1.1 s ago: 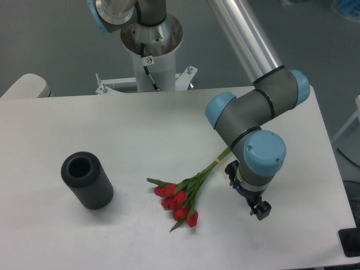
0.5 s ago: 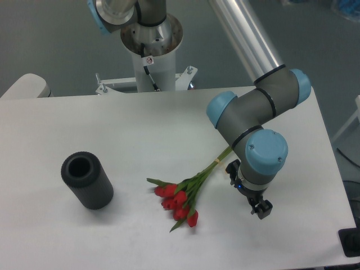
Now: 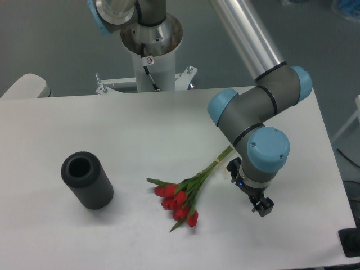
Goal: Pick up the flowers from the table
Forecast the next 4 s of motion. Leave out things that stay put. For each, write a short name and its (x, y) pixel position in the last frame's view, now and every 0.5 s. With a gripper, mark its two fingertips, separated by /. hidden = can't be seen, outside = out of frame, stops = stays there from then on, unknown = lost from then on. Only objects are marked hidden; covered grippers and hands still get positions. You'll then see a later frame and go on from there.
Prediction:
red tulip bouquet: (186, 192) (186, 192) (186, 192) (187, 192) (187, 193) (189, 194) (198, 199) (208, 206) (219, 208)
gripper: (254, 209)/(235, 182) (254, 208)/(235, 181) (232, 187)/(215, 162) (219, 184)/(200, 161) (210, 186)/(192, 165) (206, 183)/(202, 178) (215, 189)/(214, 187) (225, 196)/(223, 194) (238, 196)/(237, 195)

